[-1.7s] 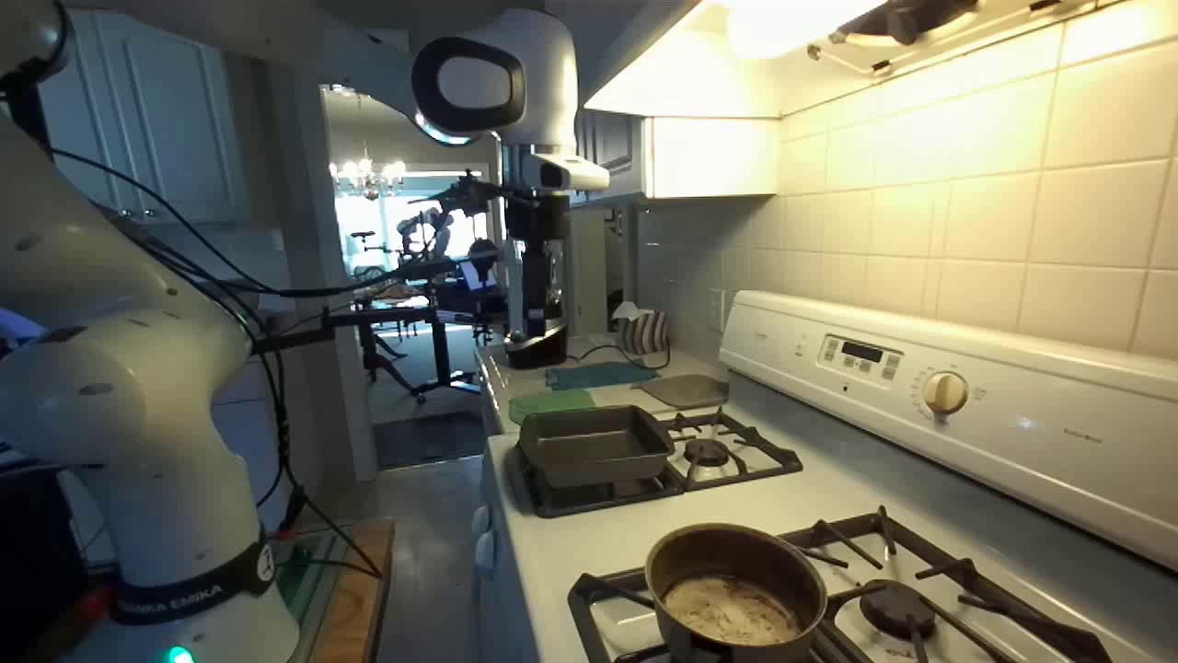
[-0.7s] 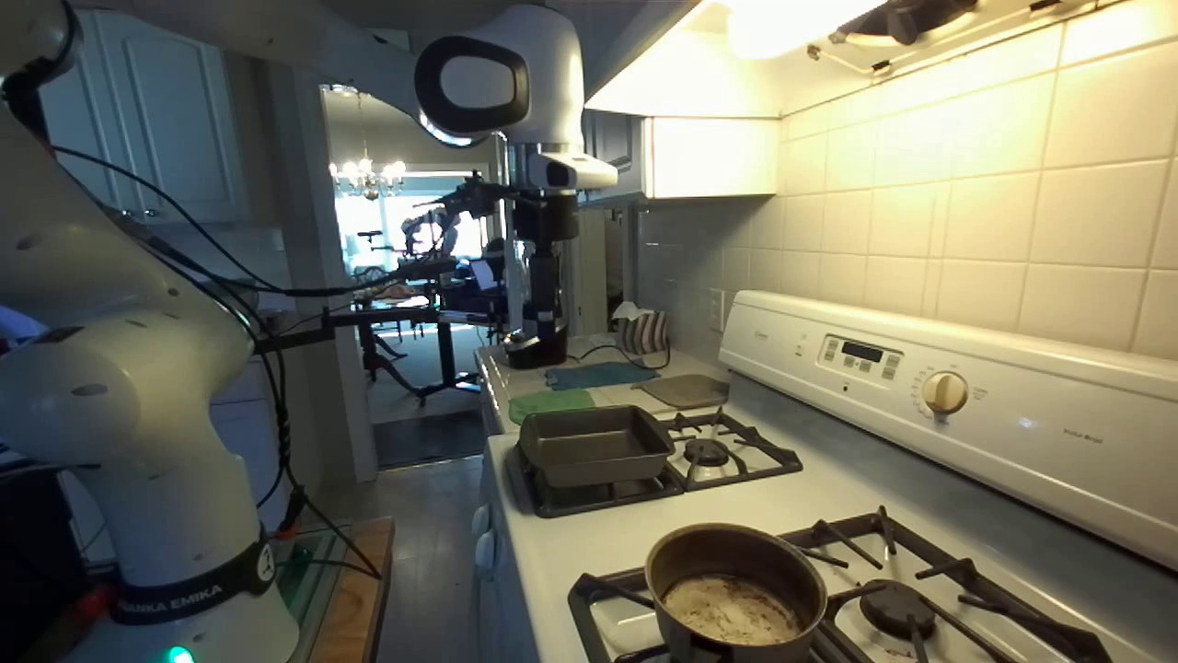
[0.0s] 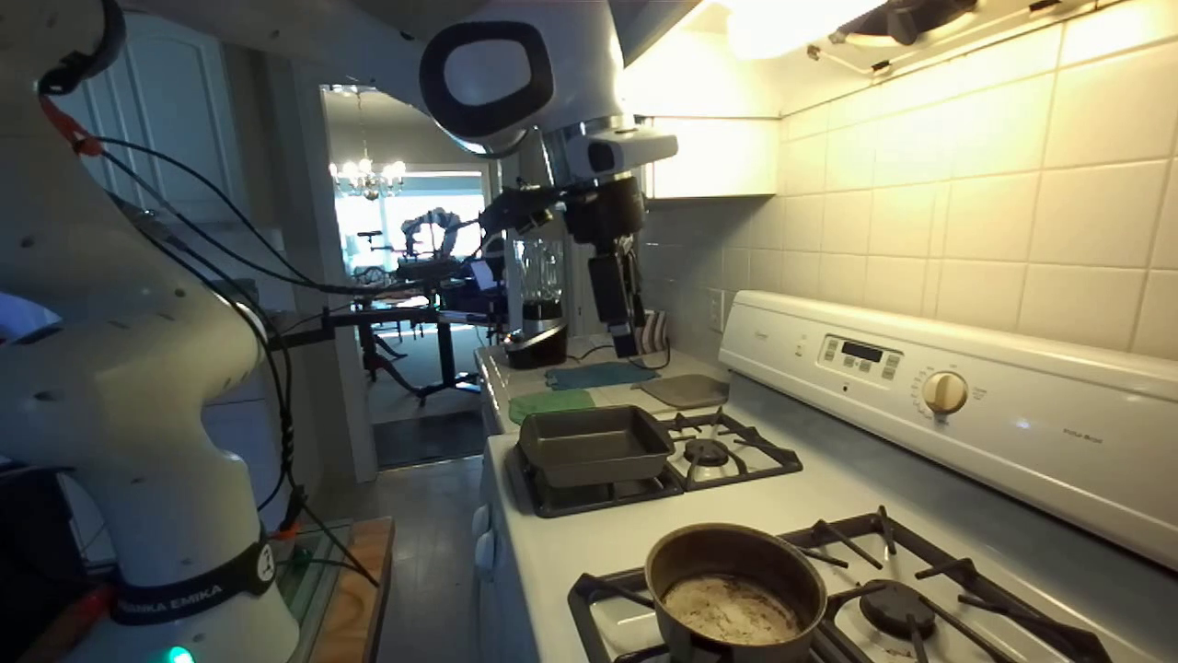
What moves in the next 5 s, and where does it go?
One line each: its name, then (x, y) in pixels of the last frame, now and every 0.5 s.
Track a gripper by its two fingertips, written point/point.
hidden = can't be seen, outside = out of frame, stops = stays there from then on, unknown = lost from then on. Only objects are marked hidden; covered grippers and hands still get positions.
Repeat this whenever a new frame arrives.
gripper: (631, 355)/(640, 328) (670, 429)/(686, 391) (729, 496)/(748, 441) (740, 510)/(759, 452) (762, 550)/(796, 485) outside/(886, 575) outside outside outside outside outside

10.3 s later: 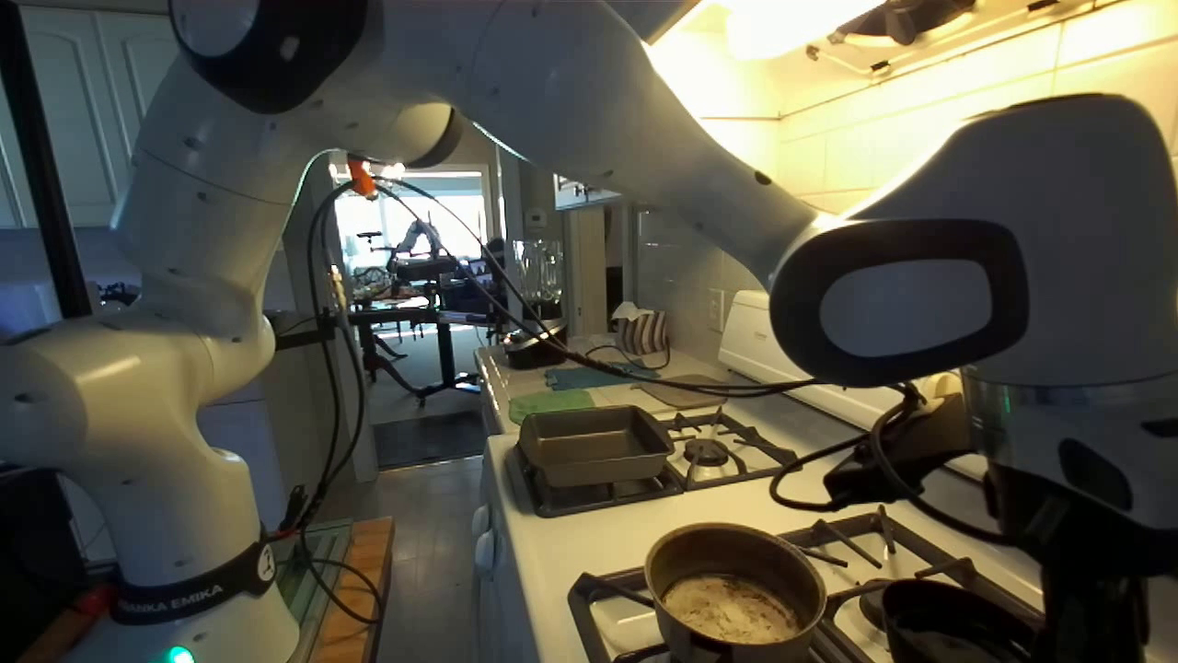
small black saucepan: (979, 650) (896, 581) (839, 536) (836, 523) (845, 527) (842, 522) (839, 518) (836, 513) (837, 499) (835, 488) (824, 488)
gripper: outside (995, 645)/(1001, 624) (925, 581)/(931, 562) (919, 555)/(922, 536) (931, 547)/(931, 528) (921, 529)/(919, 510) (918, 520)/(915, 500) (922, 512)/(918, 492) (921, 489)/(917, 470) (916, 476)/(911, 458) (901, 470)/(896, 452)

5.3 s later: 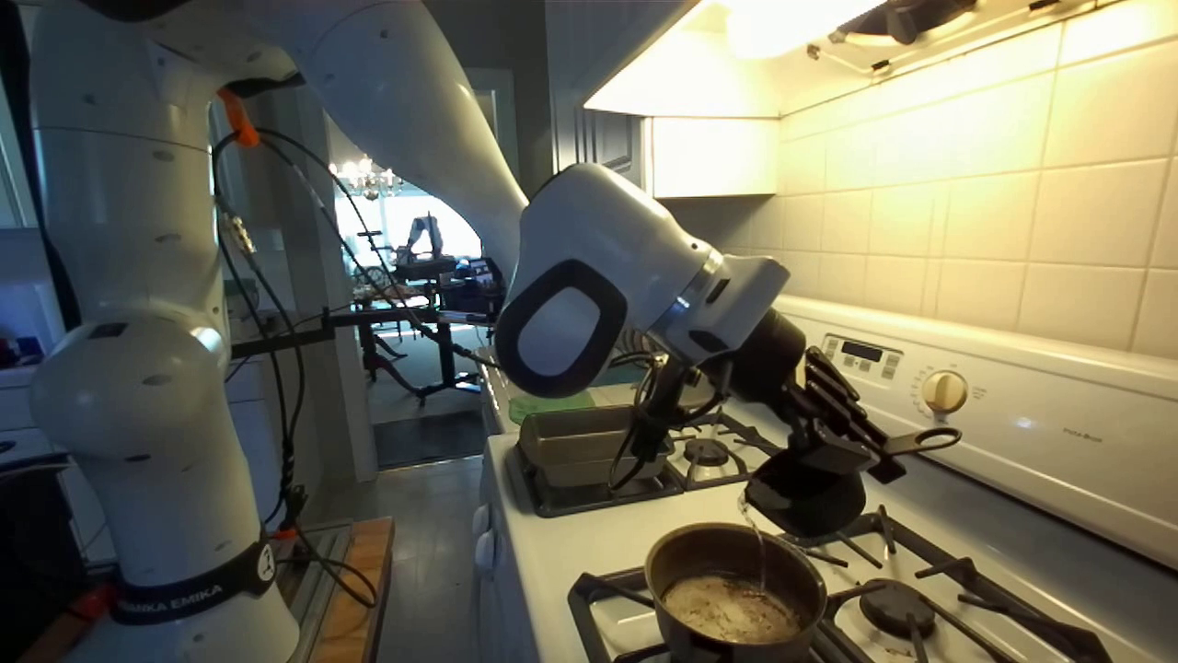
small black saucepan: (817, 488) (806, 493) (797, 485) (799, 481) (799, 485) (795, 485) (791, 479) (791, 467) (794, 455) (797, 443) (798, 433)
gripper: (892, 473)/(888, 455) (876, 474)/(872, 456) (863, 467)/(860, 450) (867, 457)/(863, 441) (869, 454)/(865, 438) (862, 456)/(858, 441) (856, 440)/(852, 426) (851, 428)/(847, 416) (853, 410)/(849, 399) (853, 394)/(848, 385) (854, 382)/(850, 374)

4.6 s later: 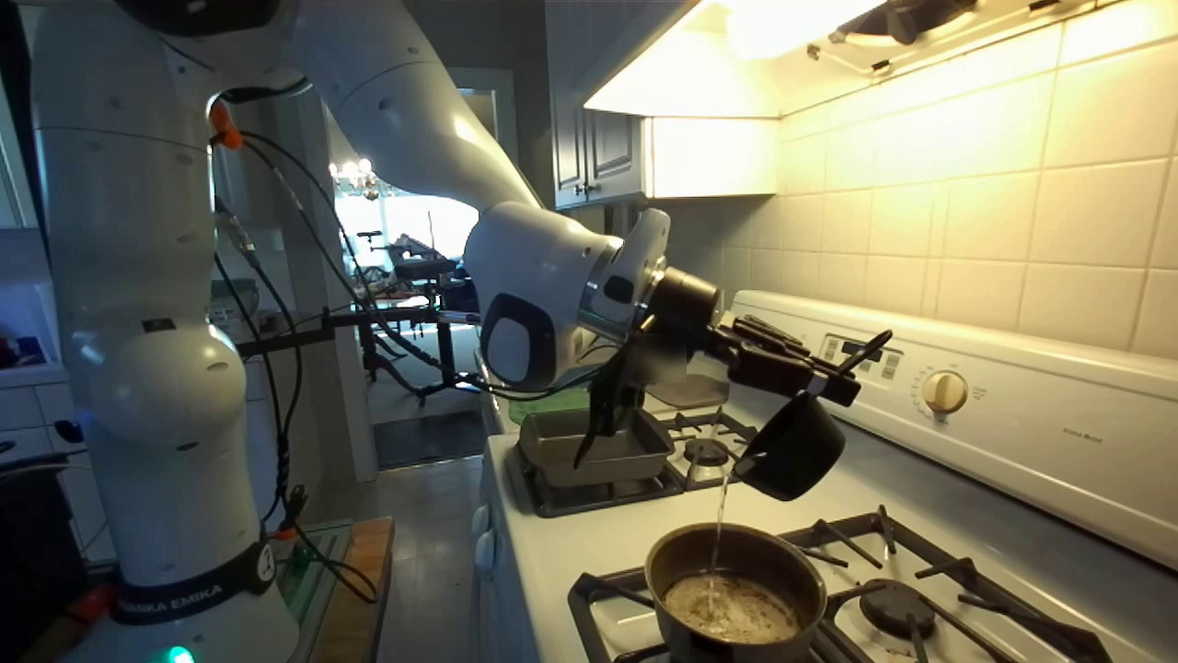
small black saucepan: (797, 440) (799, 432) (800, 419) (802, 406) (802, 399) (801, 396) (801, 394) (799, 409) (796, 426) (788, 461) (785, 498)
gripper: (853, 392)/(849, 383) (854, 381)/(849, 373) (853, 368)/(848, 361) (851, 352)/(847, 345) (842, 335)/(837, 330) (843, 332)/(838, 328) (843, 329)/(838, 325) (847, 332)/(842, 328) (849, 354)/(845, 349) (848, 411)/(845, 403) (855, 467)/(855, 455)

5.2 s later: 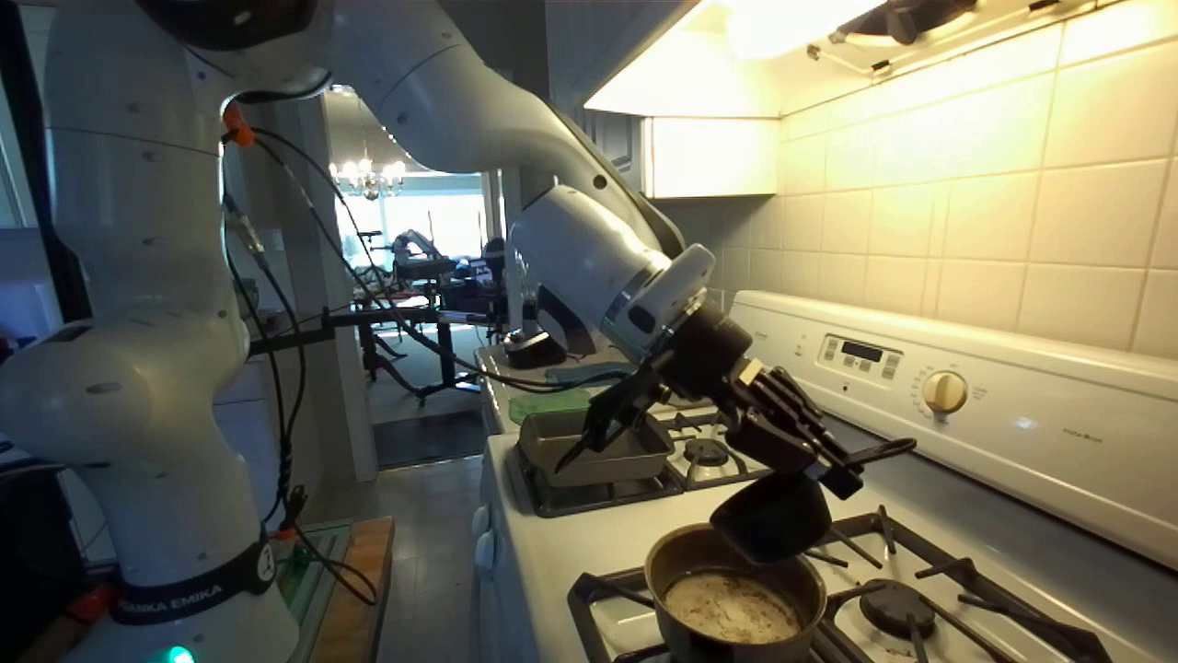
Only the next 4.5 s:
small black saucepan: (784, 512) (781, 530) (778, 549) (785, 542) (814, 530) (835, 551) (868, 582) (887, 599) (869, 577) (861, 570)
gripper: (854, 488)/(855, 475) (848, 533)/(853, 517) (845, 569)/(854, 552) (854, 563)/(864, 545) (896, 550)/(907, 533) (925, 590)/(933, 572) (978, 635)/(982, 613) outside/(1009, 640) (979, 624)/(979, 602) (960, 598)/(957, 578)

